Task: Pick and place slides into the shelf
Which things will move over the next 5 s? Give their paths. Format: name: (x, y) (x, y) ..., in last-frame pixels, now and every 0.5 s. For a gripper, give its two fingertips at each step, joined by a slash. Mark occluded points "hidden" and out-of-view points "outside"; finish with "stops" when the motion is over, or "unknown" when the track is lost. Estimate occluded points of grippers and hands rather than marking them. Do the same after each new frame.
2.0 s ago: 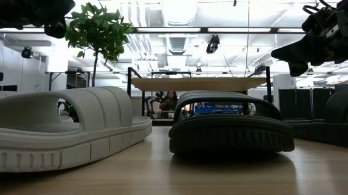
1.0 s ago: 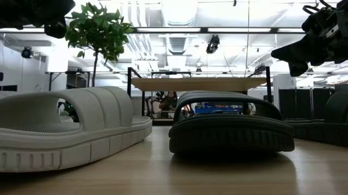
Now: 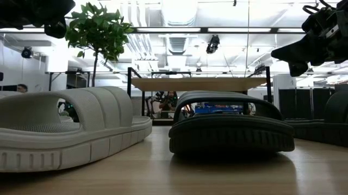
robot's left gripper: (77, 10)/(77, 10) (77, 10)/(77, 10) (77, 9)/(77, 9) (77, 2)/(77, 2) (79, 14)/(79, 14) outside outside outside outside outside outside
robot's right gripper: (272, 55)/(271, 55) (271, 55)/(271, 55) (271, 55)/(271, 55) (271, 54)/(271, 54) (271, 49)/(271, 49) (272, 28)/(272, 28) outside outside outside outside (229, 14)/(229, 14)

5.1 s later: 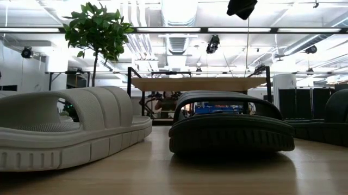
robot's right gripper: (228, 14)/(228, 14) (231, 37)/(230, 38) (226, 45)/(222, 53) (227, 53)/(222, 65) (232, 71)/(226, 86) (240, 71)/(231, 92) (240, 75)/(229, 98) (243, 96)/(228, 121) (239, 85)/(224, 111) (235, 90)/(223, 111) (228, 100)/(225, 105)

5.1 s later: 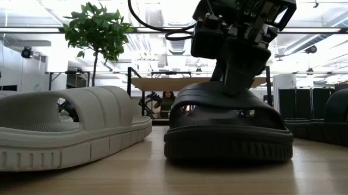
black slide sandal: (227, 123) (227, 123) (214, 116) (207, 102) (198, 64) (200, 51) (197, 43) (195, 36) (195, 29) (194, 23) (194, 23)
robot's left gripper: outside outside outside outside (132, 21)/(132, 21) (138, 34)/(138, 34) (140, 26)/(140, 26) (146, 31)/(146, 31) (152, 33)/(152, 33) (155, 22)/(155, 22) (159, 16)/(159, 27)
robot's right gripper: (227, 101)/(226, 103) (226, 103)/(225, 103) (217, 95)/(216, 95) (213, 80)/(213, 81) (206, 42)/(205, 42) (210, 40)/(210, 40) (199, 21)/(199, 22) (200, 24)/(200, 24) (198, 14)/(198, 14) stops

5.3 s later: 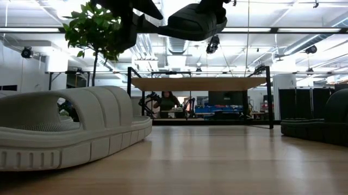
black slide sandal: (194, 23) (192, 21) (190, 19) (189, 18) (187, 18) (184, 24) (181, 34) (190, 38) (201, 41) (209, 40) (214, 41)
robot's left gripper: (162, 19)/(161, 30) (167, 26)/(166, 36) (169, 20)/(169, 31) (170, 23)/(169, 29) (170, 25)/(170, 27) (170, 26)/(170, 28) (168, 33)/(168, 36) (179, 38)/(179, 41) (194, 44)/(194, 47) (200, 38)/(201, 40) (206, 42)/(206, 43)
robot's right gripper: (197, 13)/(197, 13) (196, 10)/(196, 11) (195, 8)/(195, 9) (194, 8)/(194, 8) (194, 8)/(194, 8) (193, 9)/(193, 13) (199, 5)/(202, 11) (205, 7)/(207, 13) outside outside outside

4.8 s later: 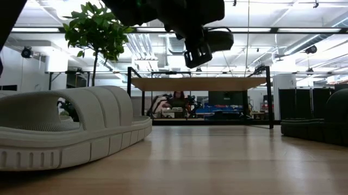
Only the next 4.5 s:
black slide sandal: (212, 41) (217, 43) (221, 43) (219, 45) (211, 53) (200, 60) (194, 63) (188, 66) stops
robot's left gripper: (204, 38)/(205, 40) (210, 40)/(211, 42) (213, 39)/(214, 41) (209, 38)/(210, 40) (199, 51)/(199, 53) (192, 59)/(192, 61) (186, 63)/(186, 65) (183, 67)/(183, 68) stops

